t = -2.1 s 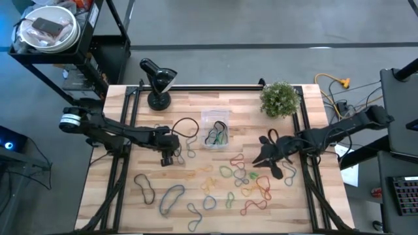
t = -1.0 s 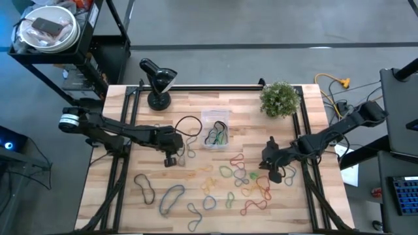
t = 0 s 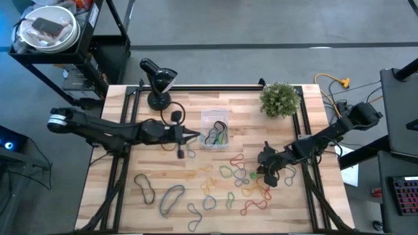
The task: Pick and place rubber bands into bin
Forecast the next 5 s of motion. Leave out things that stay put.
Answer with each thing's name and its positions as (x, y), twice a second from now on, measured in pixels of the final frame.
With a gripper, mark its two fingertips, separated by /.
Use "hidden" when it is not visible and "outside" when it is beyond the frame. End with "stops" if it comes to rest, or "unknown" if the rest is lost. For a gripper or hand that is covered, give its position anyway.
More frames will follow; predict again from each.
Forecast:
blue rubber band: (195, 140) (205, 137) (212, 135) stops
small green rubber band: (253, 176) (253, 176) (253, 176) (253, 176) (253, 176) (246, 170) (239, 165) (234, 153) (228, 134) (216, 127) (211, 124)
robot's left gripper: (201, 133)/(201, 133) (215, 128)/(215, 128) (214, 125)/(215, 126) (214, 124)/(215, 128) (207, 130)/(208, 135) (197, 138)/(198, 143) (189, 148)/(189, 153) (181, 153)/(181, 157) (183, 153)/(183, 158) (188, 154)/(188, 159) (189, 152)/(188, 157)
robot's right gripper: (257, 173)/(257, 171) (256, 174)/(256, 172) (256, 175)/(256, 171) (256, 176)/(256, 171) (257, 174)/(257, 174) (252, 175)/(252, 175) (241, 172)/(241, 172) (234, 145)/(234, 145) (229, 127)/(229, 127) (218, 123)/(218, 123) (214, 119)/(214, 118)

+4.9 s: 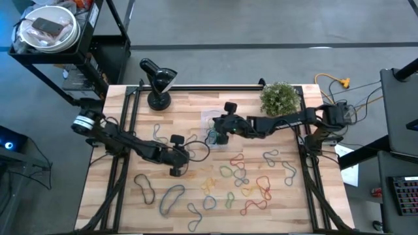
grey-blue rubber band: (191, 146) (191, 146) (191, 146) (191, 146) (191, 146) (191, 145) hidden (205, 131) (211, 132) (215, 134) (215, 134)
robot's left gripper: (188, 153)/(188, 157) (190, 151)/(189, 155) (189, 144)/(188, 148) (189, 143)/(188, 147) (188, 146)/(188, 147) (187, 141)/(187, 141) (191, 132)/(191, 132) (201, 120)/(201, 120) (209, 123)/(209, 123) (211, 126)/(211, 127) (212, 123)/(213, 128)
robot's right gripper: (214, 118)/(214, 118) (214, 123)/(215, 119) (217, 132)/(217, 126) (221, 147)/(220, 141) (224, 153)/(223, 148) (232, 159)/(231, 155) (248, 170)/(248, 167) (254, 175)/(254, 172) (250, 179)/(250, 176) (237, 183)/(237, 179) (231, 180)/(230, 177)

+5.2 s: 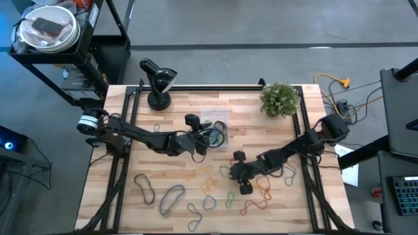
green rubber band: (226, 172) (226, 172) (226, 172) (227, 172) (225, 170) (221, 163) (218, 156) (216, 147) (215, 139) (214, 134) (214, 134)
robot's left gripper: (210, 123)/(211, 128) (211, 127)/(211, 133) (214, 128)/(214, 134) (209, 131)/(210, 138) (199, 143)/(199, 149) (189, 155)/(189, 162) (186, 159)/(186, 165) (186, 159)/(186, 165) (169, 152)/(170, 158) (161, 141)/(163, 147) (160, 138)/(162, 143)
robot's right gripper: (230, 178)/(229, 175) (229, 178)/(229, 175) (230, 178)/(229, 175) (231, 177)/(230, 174) (228, 175)/(228, 175) (223, 167)/(223, 167) (219, 148)/(219, 148) (221, 127)/(221, 127) (219, 126)/(219, 122) (216, 137)/(216, 133) (217, 151)/(216, 148)

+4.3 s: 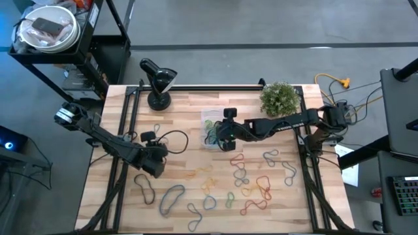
yellow rubber band: hidden hidden hidden hidden hidden hidden hidden hidden (203, 131) (209, 131) (216, 131)
robot's left gripper: (163, 146)/(164, 151) (159, 139)/(161, 144) (163, 137)/(165, 142) (164, 136)/(166, 140) (164, 136)/(166, 141) (165, 139)/(166, 142) (167, 140)/(167, 140) (180, 137)/(180, 137) (199, 125)/(199, 125) (207, 122)/(207, 122) (217, 123)/(217, 123)
robot's right gripper: (218, 129)/(218, 125) (216, 146)/(216, 142) (220, 159)/(219, 155) (227, 168)/(226, 164) (234, 168)/(233, 165) (234, 169)/(234, 166) (235, 169)/(235, 166) stops

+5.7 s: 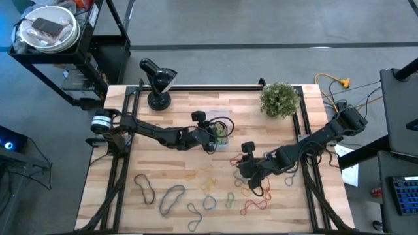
red rubber band: (237, 161) (237, 161) (237, 161) (237, 161) (237, 161) (237, 161) (237, 161) (237, 161) (235, 162) (225, 164) (216, 153)
robot's left gripper: (215, 122)/(216, 126) (215, 127)/(216, 132) (215, 129)/(216, 134) (205, 143)/(205, 149) (195, 147)/(196, 153) stops
robot's right gripper: (237, 166)/(236, 163) (237, 165)/(237, 163) (237, 165)/(237, 163) (240, 160)/(240, 158) (235, 167)/(235, 165) (235, 167)/(235, 164) (236, 167)/(235, 164) (237, 166)/(237, 164) (234, 168)/(234, 168) (225, 163)/(225, 163) (223, 146)/(223, 146)

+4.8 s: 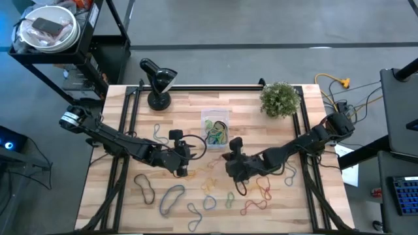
red rubber band: (216, 161) (217, 142) (217, 129) (214, 130) stops
robot's left gripper: (195, 146)/(196, 152) (195, 146)/(196, 152) (195, 146)/(196, 152) (195, 146)/(195, 152) (195, 146)/(195, 152) (187, 145)/(188, 151) (170, 139)/(173, 143) (166, 138)/(168, 142) (160, 136)/(163, 140) (162, 138)/(164, 142) (169, 146)/(171, 150)
robot's right gripper: (223, 155)/(223, 155) (222, 135)/(222, 135) (224, 120)/(224, 120) (220, 121)/(220, 121) (218, 125)/(218, 123) (217, 127)/(218, 123) (210, 151)/(208, 147) (219, 164)/(217, 161) (221, 165)/(219, 162) (224, 165)/(223, 163) (224, 165)/(223, 163)

